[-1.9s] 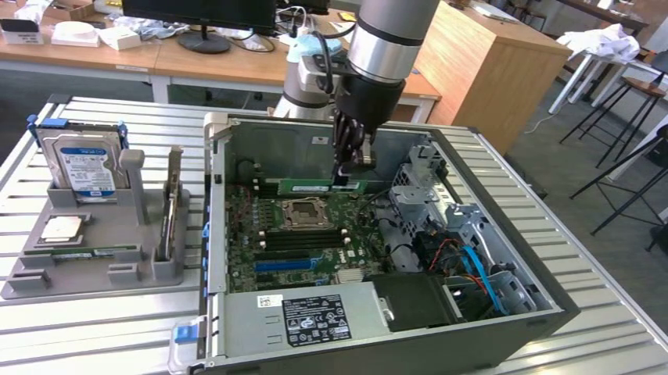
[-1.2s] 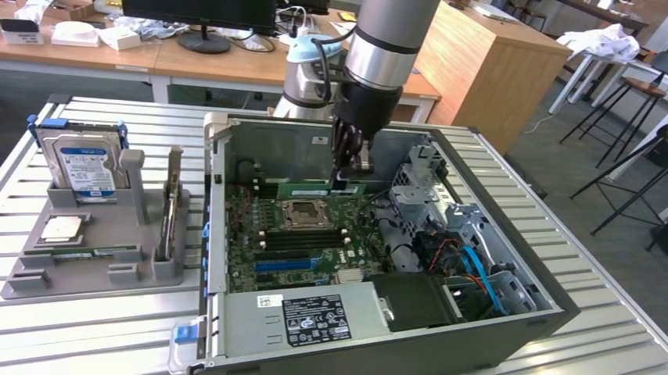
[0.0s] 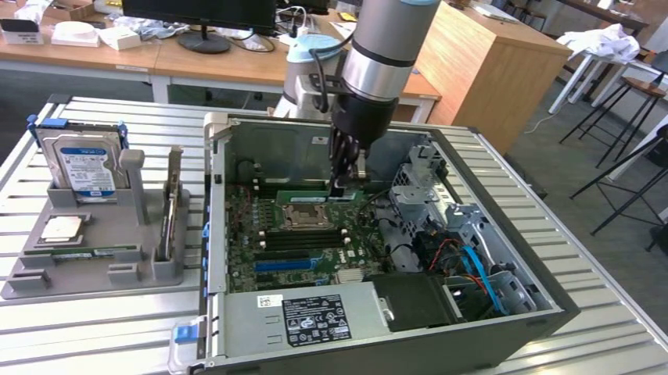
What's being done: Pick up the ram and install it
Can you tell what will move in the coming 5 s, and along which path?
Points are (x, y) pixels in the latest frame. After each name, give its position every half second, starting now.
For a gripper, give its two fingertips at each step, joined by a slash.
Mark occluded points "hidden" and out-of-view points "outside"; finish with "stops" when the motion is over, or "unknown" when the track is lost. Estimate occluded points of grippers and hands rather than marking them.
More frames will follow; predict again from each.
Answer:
green RAM stick: (318, 197) (318, 199) (317, 202) (317, 204) (316, 206) (316, 207) (316, 209) (316, 211) stops
black gripper: (336, 198)/(336, 195) (335, 200)/(335, 197) (335, 202)/(335, 199) (334, 204)/(334, 201) (334, 206)/(333, 203) (333, 207)/(332, 204) (333, 209)/(332, 206) (333, 211)/(332, 208) stops

